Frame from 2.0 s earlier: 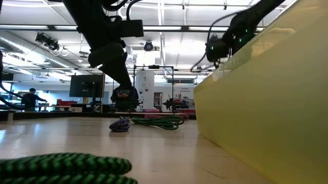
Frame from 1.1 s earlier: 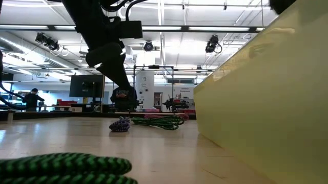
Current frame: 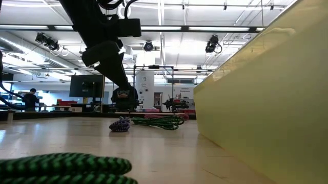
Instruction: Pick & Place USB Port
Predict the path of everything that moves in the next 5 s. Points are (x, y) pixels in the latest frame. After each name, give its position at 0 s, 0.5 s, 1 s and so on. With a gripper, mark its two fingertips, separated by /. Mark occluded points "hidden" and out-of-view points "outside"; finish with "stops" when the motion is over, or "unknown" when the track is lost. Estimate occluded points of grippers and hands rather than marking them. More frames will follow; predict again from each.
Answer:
purple braided cable bundle: (120, 125) (120, 125) (120, 125) (126, 124) (132, 111) (137, 88) (143, 66) (145, 37) (145, 3) hidden (154, 2)
robot's left gripper: (127, 86)/(127, 88) (123, 91)/(118, 94) (125, 95)/(115, 98) (115, 124)/(103, 127) (131, 113)/(121, 116) (129, 126)/(120, 129) (135, 102)/(134, 102) outside outside outside outside
robot's right gripper: outside outside (310, 80)/(316, 78) (297, 75)/(302, 75) (296, 76)/(302, 75) (296, 76)/(301, 75) (288, 75)/(293, 75) (236, 39)/(240, 42) outside outside outside

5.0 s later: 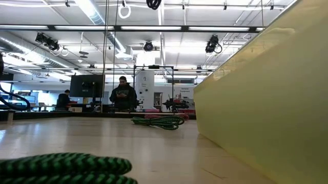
purple braided cable bundle: (154, 2) (186, 4) hidden hidden hidden hidden hidden hidden hidden hidden hidden
robot's left gripper: outside outside (112, 6)/outside outside outside outside outside outside outside outside (112, 6)/(107, 2)
robot's right gripper: outside outside outside outside outside (301, 71)/(315, 70) (283, 95)/(297, 93) (290, 119)/(304, 119) (280, 116)/(294, 120) (268, 109)/(280, 113) (205, 80)/(213, 87)

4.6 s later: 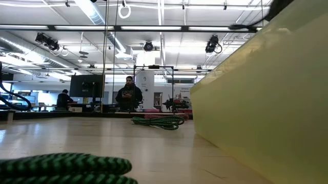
robot's left gripper: outside (112, 9)/(108, 5) (116, 14)/(112, 11) (111, 18)/(107, 14) (111, 18)/(107, 15) (113, 16)/(109, 13) (114, 15)/(111, 11) (113, 22)/(109, 19) (118, 22)/(114, 20) (118, 20)/(114, 17) (108, 38)/(106, 38)
robot's right gripper: (257, 107)/(269, 111) (200, 77)/(208, 84) (173, 76)/(180, 80) (169, 96)/(175, 96) (168, 104)/(173, 103) (151, 96)/(156, 97) (157, 101)/(163, 102) (143, 93)/(149, 93) (162, 111)/(166, 106) (143, 101)/(148, 100) (119, 90)/(122, 94)

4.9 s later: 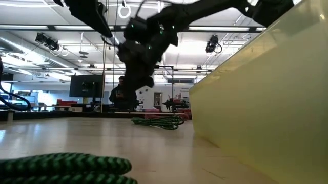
red cable bundle: (167, 118) (167, 118) (167, 118) (167, 118) (167, 118) (167, 118) (167, 118) (167, 118) (167, 118) (159, 109) (155, 71)
green braided cable bundle: (66, 170) (66, 170) (66, 170) (66, 170) (66, 170) (66, 170) (66, 170) (65, 167) (64, 163) (66, 169) (67, 170)
robot's left gripper: (111, 36)/(108, 35) (106, 35)/(104, 34) (114, 48)/(114, 48) (136, 74)/(136, 74) (149, 101)/(149, 103) (154, 104)/(155, 105) (150, 113)/(151, 115) (150, 111)/(152, 114) (148, 116)/(149, 118) (144, 115)/(144, 115) (128, 77)/(128, 77)
robot's right gripper: (124, 93)/(127, 96) (129, 103)/(133, 105) (118, 82)/(125, 83) (136, 4)/(143, 8) (168, 22)/(175, 23) (173, 13)/(180, 15) (173, 12)/(180, 14) (172, 12)/(179, 14) (171, 12)/(178, 14) (171, 14)/(178, 16) (183, 28)/(189, 26)

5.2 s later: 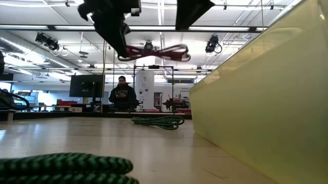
red cable bundle: (154, 53) (155, 41) (152, 34) (149, 27) (159, 27) (193, 20) (218, 4) hidden hidden hidden hidden
robot's left gripper: (126, 60)/(126, 60) (124, 48)/(123, 48) (121, 49)/(120, 49) (115, 30)/(115, 30) (114, 31)/(112, 31) (92, 27)/(90, 26) (85, 16)/(82, 14) (78, 7)/(75, 3) outside stops
robot's right gripper: (178, 31)/(184, 29) (132, 21)/(140, 25) (137, 38)/(146, 41) (140, 42)/(148, 42) (143, 44)/(144, 44) (192, 47)/(193, 47) (246, 18)/(247, 18) outside outside outside outside

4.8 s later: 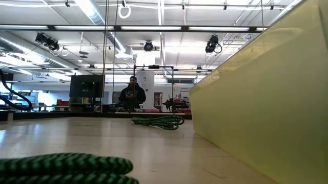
green braided cable bundle: (158, 122) (158, 122) (158, 122) (158, 122) (158, 122) (158, 122) (158, 122) (155, 115) (172, 75) (224, 4) hidden
robot's left gripper: outside outside outside outside outside (73, 20)/(70, 17) stops
robot's right gripper: outside outside (275, 52)/(289, 52) (159, 47)/(172, 53) (144, 86)/(156, 89) (144, 112)/(155, 113) (145, 118)/(157, 117) (153, 126)/(155, 126) (142, 78)/(143, 78) (217, 9)/(218, 10) outside

